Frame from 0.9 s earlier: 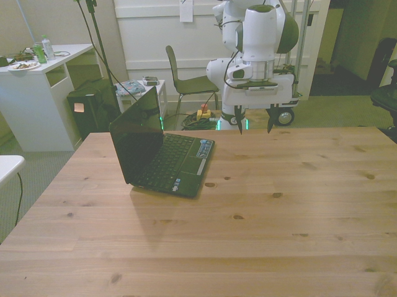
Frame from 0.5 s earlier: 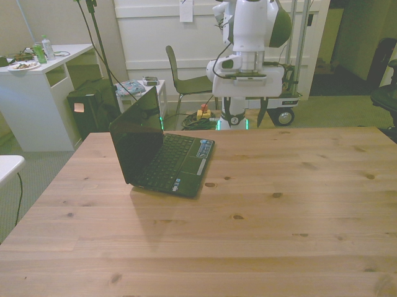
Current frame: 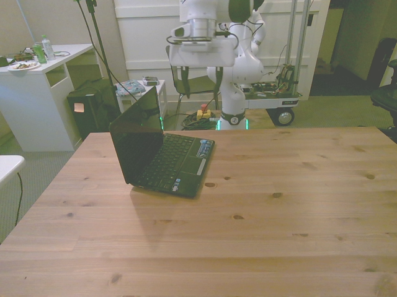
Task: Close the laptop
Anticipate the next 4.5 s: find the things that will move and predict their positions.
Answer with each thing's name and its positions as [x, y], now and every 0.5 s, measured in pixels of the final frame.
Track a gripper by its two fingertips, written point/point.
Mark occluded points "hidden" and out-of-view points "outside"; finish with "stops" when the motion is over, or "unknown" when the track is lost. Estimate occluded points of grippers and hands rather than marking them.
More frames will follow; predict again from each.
black laptop: [159, 150] [159, 150] [159, 150] [159, 150] [159, 150] [164, 153] [170, 156] [173, 160] [174, 162] [174, 164]
gripper: [194, 96]/[218, 97] [138, 77]/[162, 79] [114, 78]/[132, 79] [98, 93]/[114, 93] [99, 105]/[115, 105] [111, 113]/[121, 113] [141, 124]/[142, 123] [193, 141]/[193, 141] [194, 138]/[194, 138] [195, 149]/[195, 149]

